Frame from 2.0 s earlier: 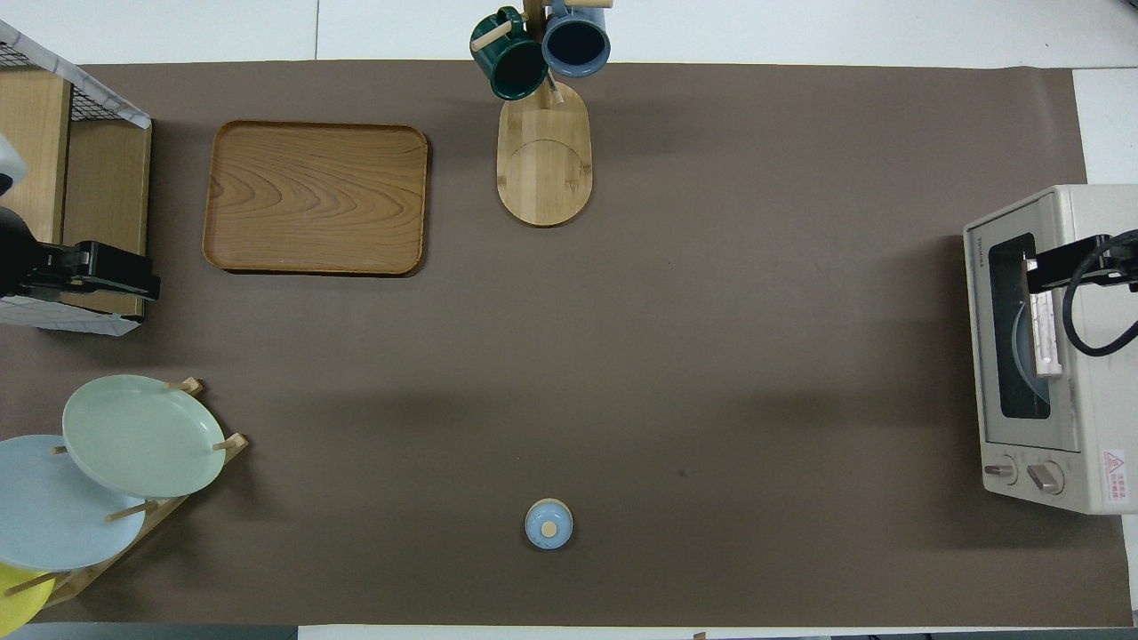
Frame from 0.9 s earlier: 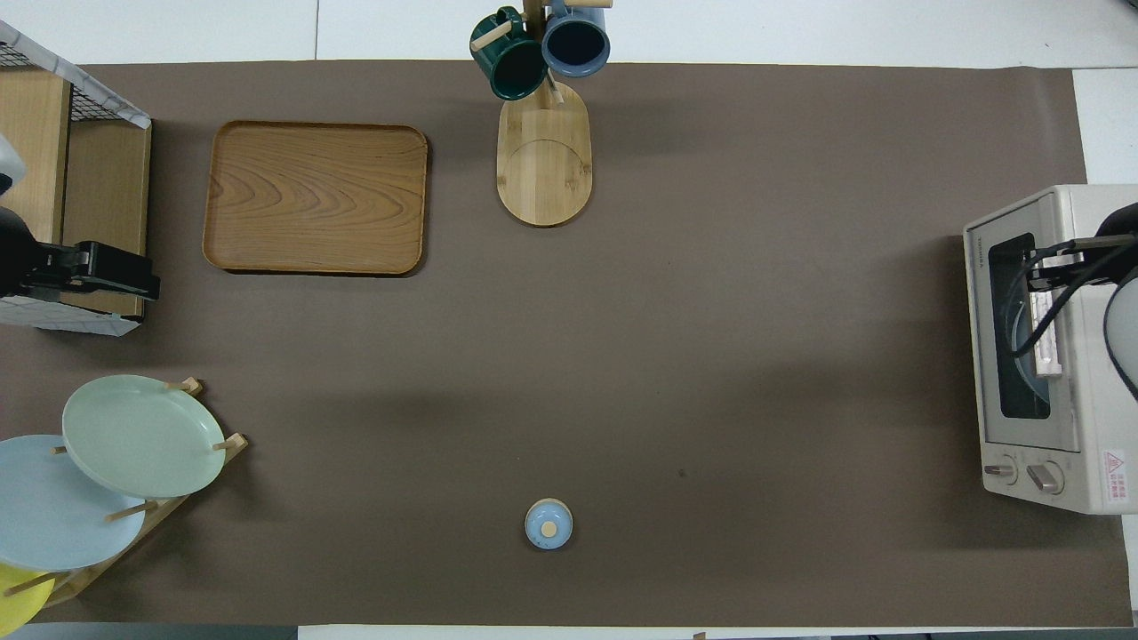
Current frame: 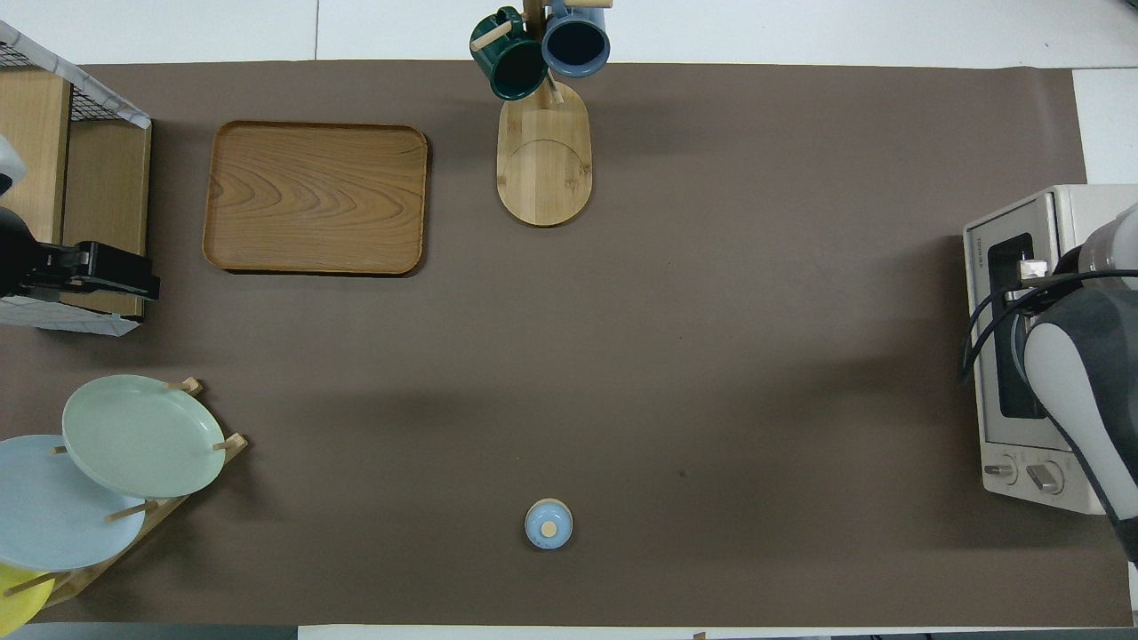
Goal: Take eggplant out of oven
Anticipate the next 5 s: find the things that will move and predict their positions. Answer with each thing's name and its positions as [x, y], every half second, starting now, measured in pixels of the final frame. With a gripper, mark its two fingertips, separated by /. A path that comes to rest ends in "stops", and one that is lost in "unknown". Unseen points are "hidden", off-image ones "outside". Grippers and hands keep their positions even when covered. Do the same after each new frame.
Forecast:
toaster oven door: [1021, 324] [972, 324] [930, 331] [921, 334] stops
light blue plate: [1053, 352] hidden hidden [1053, 352] hidden hidden hidden hidden [621, 331] [581, 334] [574, 339]
dark purple eggplant: hidden hidden hidden hidden hidden hidden hidden hidden [645, 340] [609, 343] hidden
robot's right gripper: [1031, 305]/[1030, 305] [949, 308]/[948, 308] [869, 311]/[868, 311] [819, 306]/[819, 306] [907, 312]/[872, 308] [941, 337]/[898, 328] [924, 346]/[920, 345] [768, 336]/[766, 336] [564, 330]/[562, 330] [518, 329]/[516, 328] [598, 306]/[563, 300]

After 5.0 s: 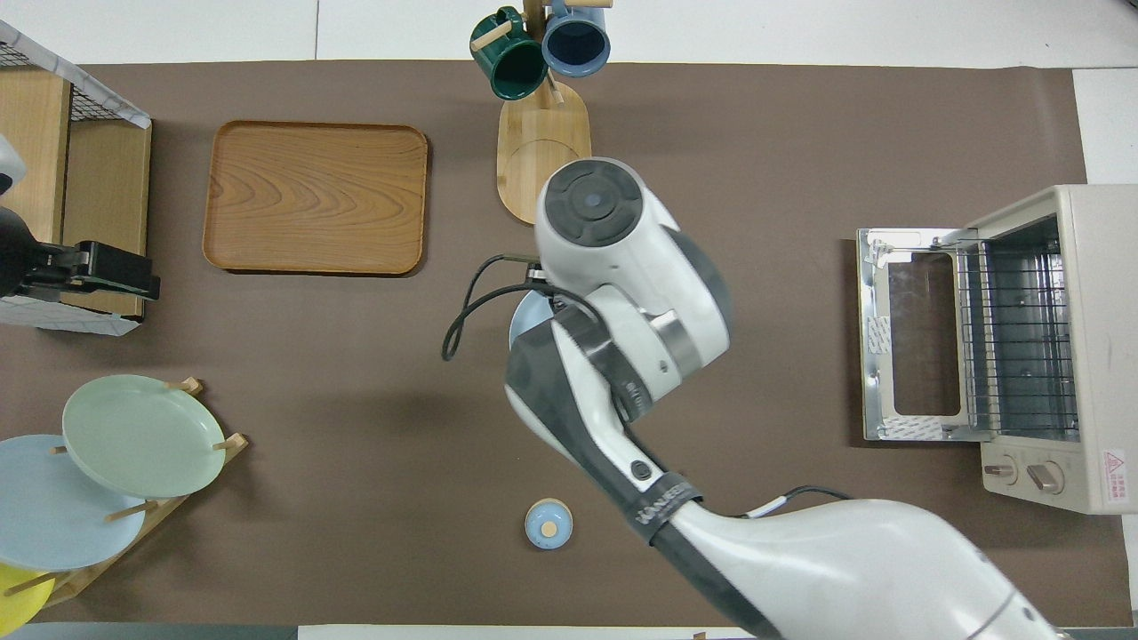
toaster oven door: [921, 334] [921, 334] [921, 334] [923, 334] [966, 325] [1016, 324] stops
dark purple eggplant: hidden [586, 343] [601, 345] [594, 345] [589, 345] [589, 345] [589, 345] [573, 327] [462, 261] [333, 202] [296, 186]
robot's left gripper: [147, 285]/[52, 288] [188, 290]/[92, 286] [459, 332]/[373, 336] [600, 341]/[532, 347] [608, 340]/[547, 330] [605, 349]/[548, 328] [590, 342]/[569, 335] [575, 332]/[559, 326] [464, 262]/[447, 261] [304, 196]/[288, 198] [297, 182]/[279, 184]
robot's right gripper: [607, 304]/[574, 298] [773, 329]/[773, 329] [835, 351]/[834, 351] [856, 349]/[856, 349] [935, 333]/[931, 334] [1056, 331]/[1040, 334] outside/[1085, 315] outside/[1043, 307] [1122, 287]/[1025, 300] [1133, 287]/[1035, 299] outside/[1038, 290]

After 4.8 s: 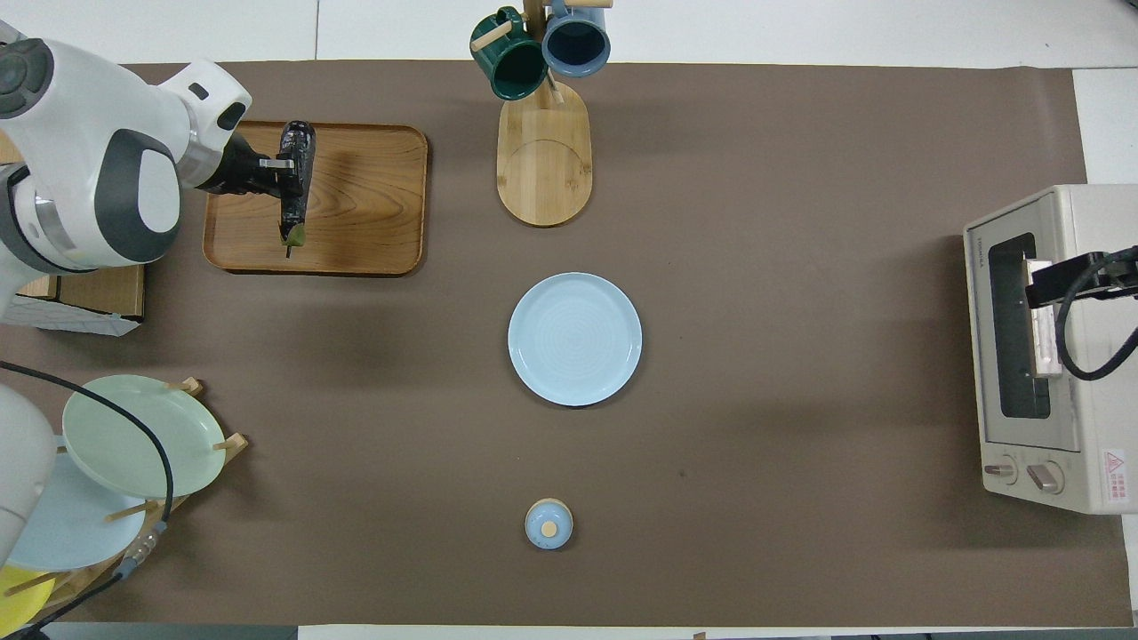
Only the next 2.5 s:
robot's left gripper: [294, 184]/[279, 185] [298, 172]/[254, 176] [236, 170]/[165, 177] [136, 255]/[44, 263] [173, 299]/[87, 306] [149, 303]/[56, 308]

